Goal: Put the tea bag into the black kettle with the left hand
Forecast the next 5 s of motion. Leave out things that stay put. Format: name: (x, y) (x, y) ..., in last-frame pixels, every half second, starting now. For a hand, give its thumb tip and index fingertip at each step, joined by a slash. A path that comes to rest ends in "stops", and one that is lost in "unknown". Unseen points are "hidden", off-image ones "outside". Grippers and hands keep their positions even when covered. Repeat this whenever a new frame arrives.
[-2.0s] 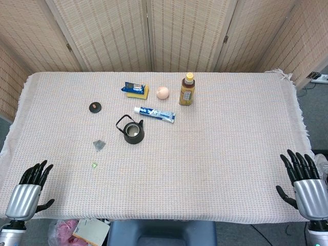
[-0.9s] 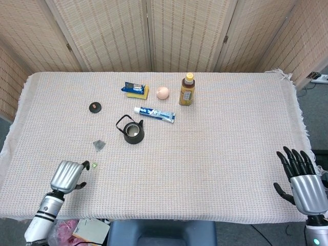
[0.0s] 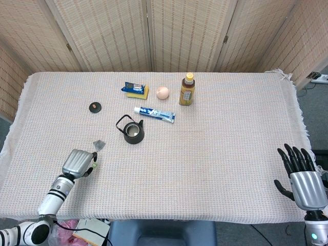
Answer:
gray pyramid tea bag: (99, 146) (99, 146) (99, 146) (99, 146) (99, 146) (99, 146) (99, 146) (99, 146) (108, 175) (119, 149) (127, 159)
left robot hand: (92, 169)/(95, 161) (95, 169)/(98, 159) (95, 170)/(98, 162) (95, 170)/(97, 162) (95, 169)/(97, 163) (94, 169)/(95, 163) (91, 167)/(92, 162) (89, 161)/(90, 156) (95, 148)/(96, 142) (103, 138)/(105, 132) (112, 130)/(114, 125)
right robot hand: (275, 180)/(278, 149) (276, 179)/(279, 148) (276, 179)/(279, 148) (276, 179)/(279, 147) (276, 178)/(279, 147) (275, 178)/(278, 147) (274, 178)/(277, 147) (278, 178)/(282, 146) (286, 175)/(296, 142) (292, 172)/(304, 139) (294, 170)/(307, 137)

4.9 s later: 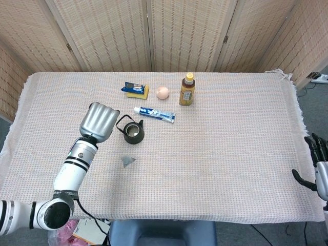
gray pyramid tea bag: (127, 161) (125, 151) (123, 134) (133, 134) (136, 130) (132, 131) stops
left robot hand: (111, 131)/(113, 126) (116, 126)/(118, 121) (119, 122)/(122, 117) (122, 121)/(124, 116) (123, 122)/(125, 117) (123, 126)/(125, 122) (124, 141)/(126, 136) (122, 167)/(136, 144) (119, 152)/(130, 135) (118, 142)/(129, 130) (122, 143)/(132, 132)
right robot hand: (293, 170)/(305, 137) (299, 171)/(314, 138) (304, 170)/(322, 138) (307, 169)/(326, 137) (306, 169)/(325, 136) (305, 169)/(323, 136) (301, 171)/(317, 138) (300, 173)/(317, 140) (299, 173)/(315, 140) (298, 171)/(313, 138) (298, 171)/(313, 138)

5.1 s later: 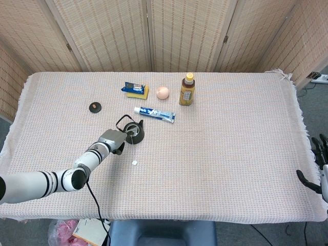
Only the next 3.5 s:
left robot hand: (124, 143)/(133, 133) (124, 142)/(133, 132) (122, 141)/(132, 132) (121, 141)/(131, 132) (125, 142)/(134, 133) (125, 145)/(134, 133) (93, 159)/(97, 135) (56, 172)/(53, 134)
right robot hand: (298, 171)/(313, 138) (298, 170)/(313, 138) (297, 170)/(312, 137) (297, 169)/(311, 136) (296, 169)/(310, 137) (296, 173)/(310, 140) (293, 176)/(305, 143) (290, 176)/(300, 143)

